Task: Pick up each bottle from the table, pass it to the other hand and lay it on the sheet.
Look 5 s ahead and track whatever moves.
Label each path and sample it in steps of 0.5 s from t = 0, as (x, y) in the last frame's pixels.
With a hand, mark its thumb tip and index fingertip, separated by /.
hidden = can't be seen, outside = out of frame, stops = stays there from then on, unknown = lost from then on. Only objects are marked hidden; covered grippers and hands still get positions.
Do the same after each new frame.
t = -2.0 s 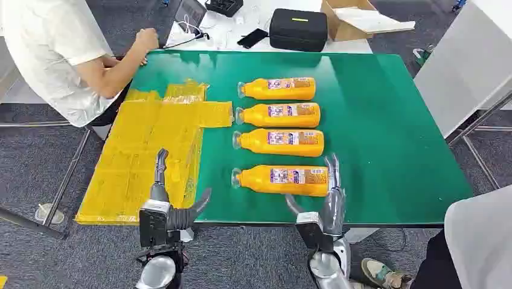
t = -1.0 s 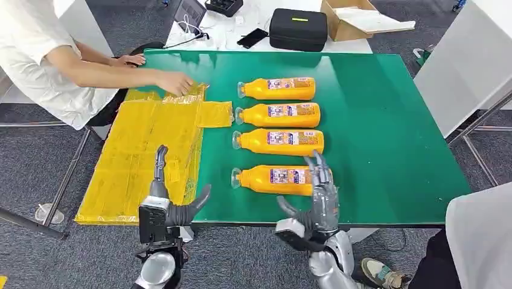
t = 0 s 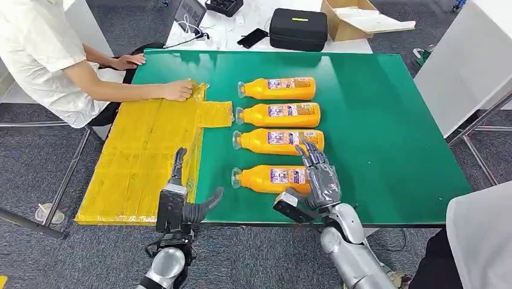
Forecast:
orange detergent bottle: (285, 180) (285, 180) (285, 180) (285, 180) (283, 173) (282, 168) (281, 168) (278, 168) (274, 168) (269, 167) (258, 169)
left robot hand: (222, 188)/(184, 148) (223, 189)/(186, 149) (223, 190)/(187, 150) (224, 190)/(188, 149) (227, 189)/(191, 148) (228, 188)/(192, 146) (230, 192)/(195, 150) (233, 204)/(203, 163) (237, 216)/(211, 176) (230, 214)/(207, 181) (225, 206)/(203, 175)
right robot hand: (288, 189)/(296, 145) (286, 197)/(292, 155) (293, 200)/(299, 156) (294, 198)/(300, 155) (295, 190)/(301, 153) (294, 184)/(299, 154) (294, 185)/(298, 156) (293, 191)/(298, 161) (293, 196)/(298, 165) (286, 197)/(292, 164) (275, 199)/(282, 164)

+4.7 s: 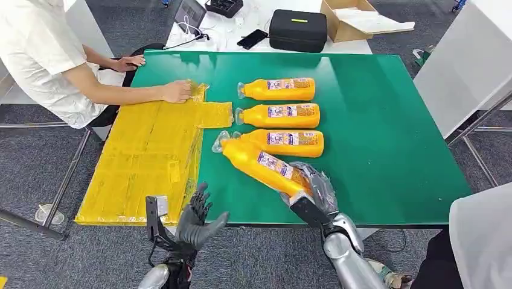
orange detergent bottle: (267, 167) (251, 170) (235, 173) (219, 176) (214, 175) (209, 174) (204, 173) (151, 152) (146, 162) (157, 176) (166, 174)
left robot hand: (227, 213)/(205, 183) (223, 201)/(202, 170) (219, 188)/(199, 156) (214, 176)/(197, 143) (213, 173)/(193, 142) (211, 171)/(189, 141) (210, 169)/(186, 140) (174, 158)/(136, 133) (170, 172)/(167, 137) (182, 188)/(183, 153) (187, 188)/(187, 152)
right robot hand: (283, 197)/(290, 163) (269, 200)/(276, 165) (255, 203)/(262, 167) (242, 206)/(247, 168) (249, 202)/(253, 163) (255, 198)/(259, 157) (262, 194)/(265, 151) (321, 183)/(338, 130) (316, 179)/(331, 123) (310, 176)/(323, 122) (308, 176)/(320, 125)
human hand on the right: outside outside outside outside outside outside outside (478, 65)/(457, 70) (464, 86)/(442, 91) (467, 90)/(448, 97) (464, 110)/(445, 120)

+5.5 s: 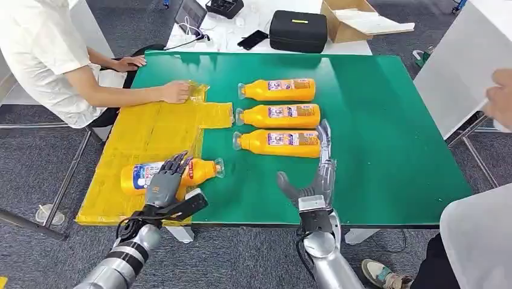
orange detergent bottle: (169, 175) (169, 175) (170, 174) (169, 175) (168, 171) (165, 146) (165, 101) (171, 92) stops
orange detergent bottle: (281, 142) (281, 142) (289, 163) (293, 170) (292, 169) (292, 169) (291, 166) (292, 160) (291, 157) (281, 155) (268, 152)
left robot hand: (190, 190)/(192, 157) (194, 188)/(182, 149) (208, 180)/(167, 139) (226, 193)/(187, 159) (238, 194)/(203, 157) (250, 203)/(221, 165) (253, 207)/(228, 171) (253, 205)/(228, 169) (251, 201)/(223, 165) (246, 195)/(216, 159) (245, 190)/(215, 156)
right robot hand: (281, 172)/(319, 126) (273, 174)/(317, 129) (276, 192)/(289, 148) (311, 195)/(327, 154) (307, 191)/(320, 152) (304, 187)/(315, 148) (306, 183)/(317, 146) (307, 182)/(318, 146) (305, 184)/(316, 151) (292, 190)/(303, 158) (273, 186)/(289, 155)
human hand (seated person's right) on the left: (186, 82)/(191, 86) (233, 121)/(234, 137) (254, 148)/(250, 166) (245, 151)/(245, 168) (195, 145)/(196, 156) (173, 134)/(169, 153) (172, 92)/(171, 106) (179, 78)/(183, 86) (176, 63)/(185, 69) stops
human hand (seated person's left) on the left: (136, 69)/(146, 64) (146, 67)/(154, 61) (149, 72)/(159, 70) (147, 72)/(158, 71) (146, 71)/(156, 70) (142, 67)/(149, 63) (139, 61)/(146, 52) (141, 61)/(149, 54) (138, 64)/(144, 58) stops
human hand on the right: (507, 73)/(493, 75) outside outside outside outside outside (503, 34)/(510, 24) (502, 31)/(510, 26) outside outside outside

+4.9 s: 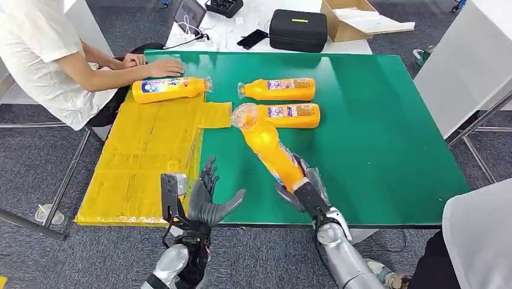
orange detergent bottle: (273, 151) (250, 156) (238, 163) (226, 169) (218, 169) (212, 166) (197, 163) (184, 164) (170, 165) (164, 167) (168, 170)
left robot hand: (244, 191)/(214, 157) (249, 185)/(219, 149) (250, 184)/(218, 150) (250, 184)/(216, 150) (250, 182)/(219, 152) (244, 179)/(221, 152) (228, 173)/(205, 148) (205, 174)/(188, 147) (183, 175)/(172, 147) (172, 177)/(166, 149) (177, 180)/(174, 152)
right robot hand: (277, 185)/(293, 155) (259, 192)/(272, 156) (253, 198)/(262, 160) (246, 204)/(252, 163) (238, 206)/(244, 165) (232, 209)/(240, 164) (236, 213)/(251, 165) (263, 199)/(278, 155) (289, 186)/(305, 146) (298, 177)/(322, 139) (283, 174)/(322, 139)
human hand on the right: outside outside outside outside outside outside outside outside outside (430, 90)/(411, 98) (423, 96)/(405, 106)

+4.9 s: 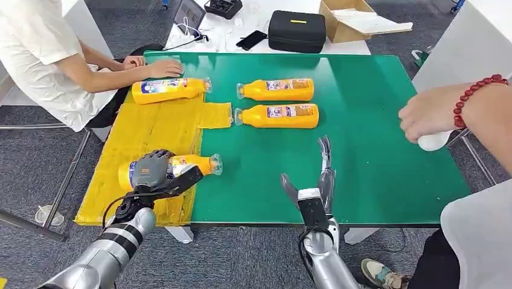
orange detergent bottle: (167, 171) (170, 166) (170, 168) (171, 169) (171, 169) (171, 169) (171, 169) (169, 159) (172, 111) stops
orange detergent bottle: (280, 116) (280, 116) (280, 116) (280, 116) (282, 117) (294, 164) (294, 168) (293, 165) (292, 168) (291, 166) (294, 154)
left robot hand: (176, 180)/(173, 153) (179, 176)/(178, 146) (181, 178)/(178, 146) (194, 182)/(193, 138) (208, 171)/(177, 123) (213, 171)/(170, 125) (215, 172)/(168, 132) (238, 176)/(194, 130) (246, 171)/(200, 128) (245, 173)/(202, 129) (247, 178)/(206, 131)
right robot hand: (283, 174)/(322, 139) (282, 173)/(323, 138) (282, 173)/(323, 138) (286, 177)/(328, 143) (282, 184)/(316, 144) (285, 191)/(307, 150) (306, 197)/(316, 155) (301, 189)/(310, 149) (294, 185)/(302, 146) (295, 180)/(306, 144) (298, 175)/(310, 143)
human hand (seated person's right) on the left: (175, 61)/(183, 68) (176, 61)/(185, 68) (176, 61)/(185, 68) (162, 42)/(169, 50) (242, 119)/(257, 109) (250, 168)/(266, 154) (247, 156)/(262, 153) (176, 162)/(192, 155) (190, 105)/(188, 120) stops
human hand on the right: (422, 96)/(404, 105) (426, 99)/(407, 110) (494, 51)/(476, 64) outside outside outside outside outside outside outside outside

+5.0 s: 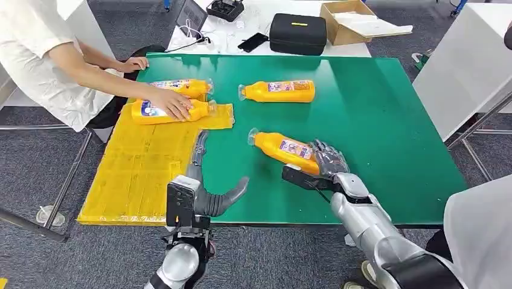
orange detergent bottle: (294, 154) (296, 152) (292, 149) (287, 152) (279, 155) (264, 157) (258, 158) (229, 163) (219, 167) stops
left robot hand: (247, 178)/(206, 131) (249, 178)/(209, 132) (250, 179)/(212, 132) (246, 193)/(213, 149) (241, 202)/(213, 162) (234, 194)/(207, 157) (232, 189)/(205, 153) (231, 168)/(208, 131) (228, 160)/(209, 127) (228, 162)/(217, 134) (230, 164)/(218, 137)
right robot hand: (298, 175)/(310, 143) (302, 175)/(313, 145) (307, 179)/(311, 146) (299, 187)/(307, 152) (289, 194)/(301, 157) (276, 197)/(286, 157) (270, 198)/(280, 158) (246, 201)/(252, 159) (237, 204)/(243, 162) (234, 204)/(239, 161) (233, 205)/(238, 160)
human hand (seated person's right) on the left: (193, 105)/(190, 119) (193, 104)/(190, 117) (174, 53)/(180, 61) (178, 56)/(185, 63) (181, 58)/(190, 65) stops

